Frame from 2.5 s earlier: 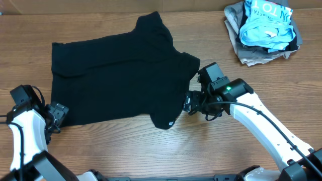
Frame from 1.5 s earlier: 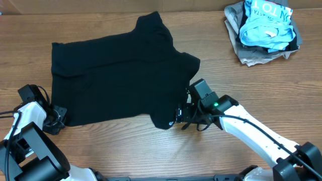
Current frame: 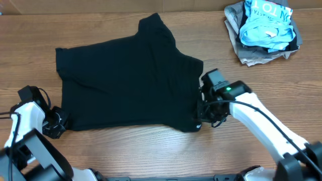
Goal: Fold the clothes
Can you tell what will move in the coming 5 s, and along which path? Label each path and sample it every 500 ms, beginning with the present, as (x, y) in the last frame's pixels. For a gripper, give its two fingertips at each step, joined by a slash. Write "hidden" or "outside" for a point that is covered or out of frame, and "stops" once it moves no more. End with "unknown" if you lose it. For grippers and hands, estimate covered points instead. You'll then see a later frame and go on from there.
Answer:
black t-shirt: (132, 82) (129, 77) (125, 71) (124, 68) (124, 67) (125, 67) (125, 67) (125, 67) (125, 67) (125, 67) (129, 68)
robot's left gripper: (66, 128)/(66, 128) (62, 125)/(62, 125) (55, 113)/(55, 113) (56, 91)/(57, 91) (58, 92)/(59, 92) (61, 92)/(61, 92) (56, 85)/(57, 85) (48, 93)/(61, 74) (55, 86)/(71, 70) (79, 100)/(99, 88) (76, 107)/(97, 96)
robot's right gripper: (200, 119)/(200, 119) (192, 103)/(192, 103) (183, 78)/(183, 78) (182, 70)/(182, 70) (186, 68)/(186, 68) (191, 63)/(191, 63) (189, 62)/(189, 62) (183, 60)/(200, 61) (191, 58)/(213, 57) (187, 80)/(200, 79) (193, 80)/(193, 80)

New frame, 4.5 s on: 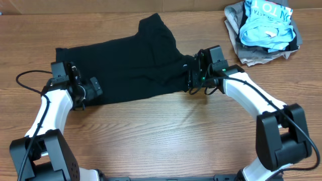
black t-shirt: (125, 67) (129, 68) (138, 73) (145, 77) (145, 77) stops
robot's left gripper: (79, 100)/(99, 88) (76, 107)/(97, 96) (76, 110)/(97, 99) (79, 111)/(99, 102) (80, 93)/(97, 88) (88, 97)/(88, 97) (83, 108)/(83, 107) (82, 115)/(82, 115) (89, 105)/(93, 104) (81, 91)/(95, 88) (82, 100)/(96, 96)
robot's right gripper: (187, 80)/(200, 79) (193, 80)/(193, 80) (208, 98)/(208, 98) (207, 96)/(212, 97) (201, 95)/(217, 96) (197, 83)/(213, 84) stops

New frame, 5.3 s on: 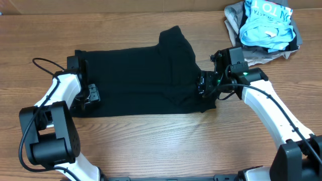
robot's left gripper: (78, 105)/(93, 102) (71, 90)/(96, 84) (59, 46)/(83, 40) (67, 56)/(88, 51) (73, 57)/(87, 54) (84, 55)/(84, 55) (84, 57)/(84, 57) (84, 57)/(84, 57) (84, 63)/(84, 63) (86, 75)/(86, 75) (85, 73)/(85, 73)
robot's right gripper: (196, 83)/(214, 84) (197, 60)/(219, 60) (196, 33)/(219, 30) (188, 40)/(209, 38) (185, 37)/(205, 34) (184, 13)/(200, 10) (178, 39)/(190, 37) (181, 39)/(184, 39) (188, 34)/(188, 34) (191, 62)/(196, 62) (184, 41)/(196, 40)

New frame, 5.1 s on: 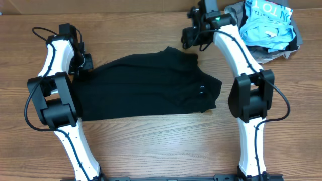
black t-shirt: (145, 85) (145, 85) (145, 85) (145, 85) (142, 84) (143, 90) (146, 93) stops
robot's left gripper: (85, 73)/(85, 73) (85, 72)/(85, 72) (85, 71)/(85, 71) (85, 71)/(85, 71) (80, 59)/(80, 59) (82, 69)/(82, 69) (84, 76)/(84, 76) (78, 81)/(92, 79) (71, 52)/(90, 49) (48, 50)/(80, 46) (54, 83)/(78, 76)
robot's right gripper: (182, 42)/(193, 40) (171, 55)/(181, 51) (174, 50)/(182, 47) (175, 51)/(175, 51) (177, 46)/(177, 46) (183, 61)/(183, 61) (188, 74)/(188, 74) (188, 81)/(195, 81) (190, 62)/(211, 61) (181, 76)/(208, 70) (178, 82)/(204, 76)

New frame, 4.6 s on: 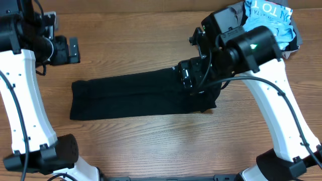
black t-shirt: (147, 94) (147, 94) (147, 94) (145, 93) (141, 92) (136, 90) (144, 90) (154, 90) (160, 90) stops
robot's left gripper: (48, 61)/(79, 56) (58, 85)/(82, 80) (70, 97)/(91, 94) (80, 97)/(87, 96) (86, 101)/(86, 101) (74, 79)/(75, 78) (99, 70)/(100, 70) (127, 80)/(127, 80) (137, 82)/(147, 84) (141, 71)/(157, 72) (123, 69)/(142, 70)
robot's right gripper: (180, 80)/(206, 74) (178, 81)/(203, 76) (178, 80)/(203, 74) (177, 79)/(203, 73) (176, 76)/(201, 70) (181, 77)/(181, 77) (188, 78)/(188, 78) (200, 72)/(201, 72) (203, 72)/(205, 72) (204, 72)/(208, 72) (198, 78)/(218, 82)

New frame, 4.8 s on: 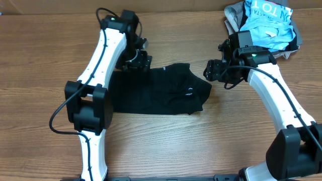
black t-shirt: (158, 90) (157, 90) (157, 91) (157, 91) (177, 90) (172, 89) (157, 91) (153, 93) stops
robot's left gripper: (129, 70)/(148, 72) (122, 68)/(141, 70) (121, 68)/(141, 70) (121, 68)/(140, 69) (97, 67)/(117, 65) (95, 66)/(115, 64) (95, 64)/(115, 62) (95, 63)/(115, 61) (94, 62)/(116, 59) (106, 63)/(126, 64) (113, 67)/(132, 71)
robot's right gripper: (204, 75)/(220, 77) (194, 83)/(213, 88) (195, 80)/(212, 87) (203, 89)/(204, 89) (227, 77)/(227, 77) (179, 69)/(179, 69) (140, 83)/(140, 83) (119, 84)/(135, 81) (147, 61)/(168, 61) (168, 64)/(189, 65) (173, 83)/(193, 82)

